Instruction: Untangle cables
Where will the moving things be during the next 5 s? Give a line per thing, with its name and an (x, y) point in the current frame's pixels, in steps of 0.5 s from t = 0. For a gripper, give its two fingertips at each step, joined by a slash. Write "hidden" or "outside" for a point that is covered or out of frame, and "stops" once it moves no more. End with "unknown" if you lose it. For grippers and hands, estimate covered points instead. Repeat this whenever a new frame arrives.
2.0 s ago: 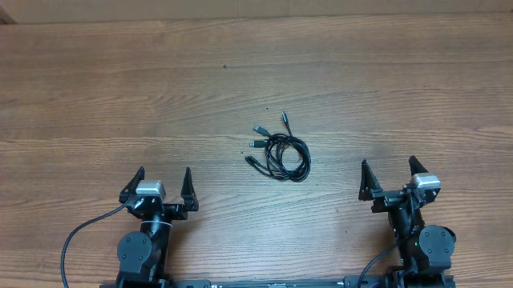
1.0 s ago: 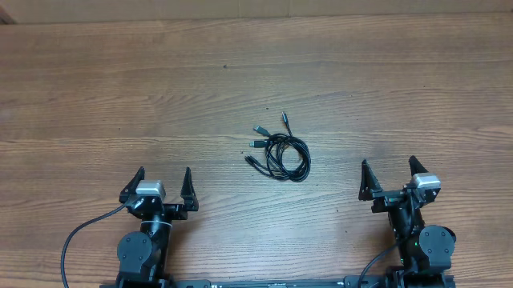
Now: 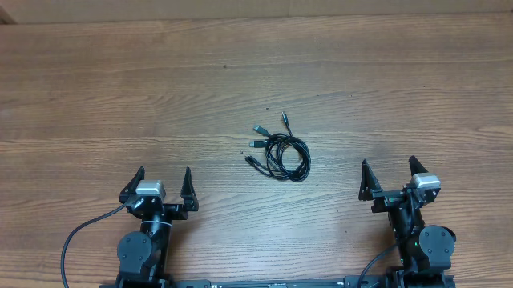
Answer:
robot's left gripper: (144, 168)/(187, 169) (144, 168)/(187, 169) (144, 168)/(187, 169) (144, 171)/(187, 171) (140, 176)/(183, 175) (144, 169)/(186, 168) (146, 158)/(188, 157) (150, 154)/(192, 154) (153, 152)/(194, 153) (158, 149)/(199, 150) (160, 143)/(201, 146)

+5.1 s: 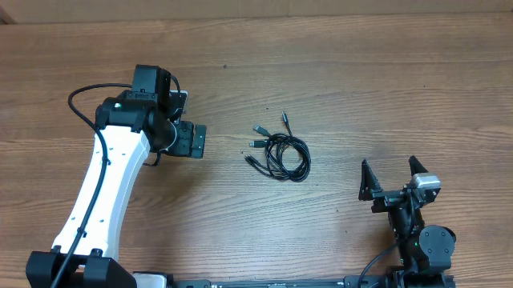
robot's left gripper: (160, 143)/(201, 145) (160, 138)/(201, 141) (163, 136)/(204, 140) (164, 135)/(204, 138) (164, 134)/(204, 138) (164, 134)/(204, 138) (164, 134)/(204, 138) (164, 134)/(205, 138) (179, 139)/(217, 144) (183, 141)/(220, 147) (183, 141)/(220, 146)

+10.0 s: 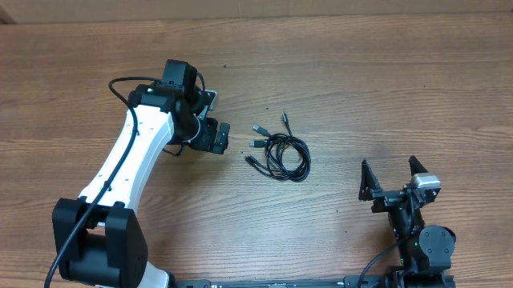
robot's left gripper: (189, 138)/(225, 144) (189, 139)/(225, 144) (189, 139)/(225, 145) (188, 139)/(225, 145) (188, 139)/(225, 145) (188, 139)/(225, 145) (190, 140)/(226, 146) (190, 141)/(226, 146) (198, 141)/(233, 148) (201, 142)/(237, 150) (202, 140)/(237, 148)
robot's right gripper: (366, 163)/(409, 158) (366, 163)/(409, 158) (366, 163)/(409, 158) (366, 163)/(409, 158) (366, 163)/(409, 158) (366, 163)/(409, 158) (366, 163)/(409, 158) (366, 163)/(409, 158) (366, 163)/(409, 158) (368, 160)/(411, 153) (369, 153)/(407, 152)

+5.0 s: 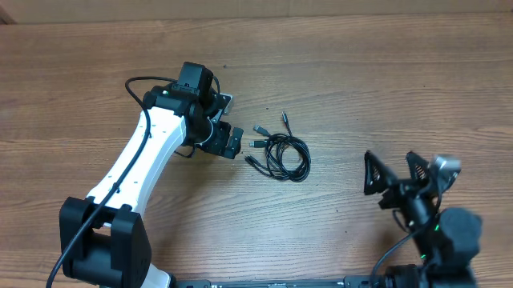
coiled black USB cables: (283, 154) (283, 154) (283, 154) (283, 154) (283, 154) (283, 154) (283, 154) (283, 151) (284, 136) (287, 118) (286, 110)
robot's left gripper: (202, 140)/(237, 148) (203, 140)/(238, 148) (203, 140)/(238, 148) (203, 140)/(238, 148) (202, 141)/(238, 149) (203, 141)/(238, 149) (204, 142)/(239, 150) (207, 145)/(242, 152) (212, 145)/(246, 152) (226, 135)/(257, 142) (234, 118)/(260, 119)
robot's right gripper: (369, 153)/(407, 152) (336, 112)/(363, 113) (323, 127)/(342, 127) (304, 147)/(324, 143) (302, 157)/(323, 152) (298, 165)/(316, 160) (304, 165)/(312, 163) (312, 165)/(312, 165) (308, 125)/(308, 125) (312, 112)/(312, 112) (309, 104)/(309, 104)

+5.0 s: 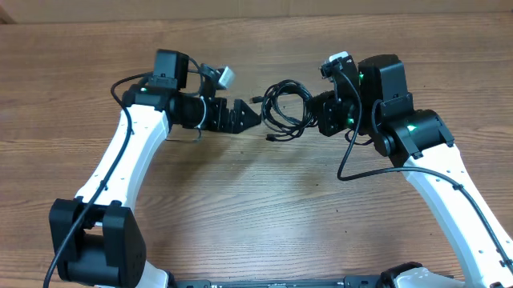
coiled black USB cables: (286, 110) (281, 110) (281, 109) (284, 105) (287, 96) (291, 87) (288, 89) (285, 92) (285, 98) (271, 113) (279, 120)
robot's left gripper: (234, 118)/(260, 119) (242, 111)/(263, 103) (242, 114)/(265, 102) (250, 123)/(274, 109) (259, 120)/(283, 103) (260, 118)/(282, 90) (276, 109)/(287, 94) (278, 99)/(278, 99) (273, 100)/(273, 100) (257, 109)/(257, 109) (268, 113)/(268, 113)
robot's right gripper: (309, 104)/(309, 104) (300, 101)/(300, 101) (300, 98)/(300, 98) (307, 93)/(308, 93) (313, 77)/(313, 77) (312, 77)/(312, 77) (306, 82)/(307, 81) (304, 85)/(304, 85) (300, 98)/(313, 95) (304, 116)/(323, 107) (306, 124)/(323, 110)

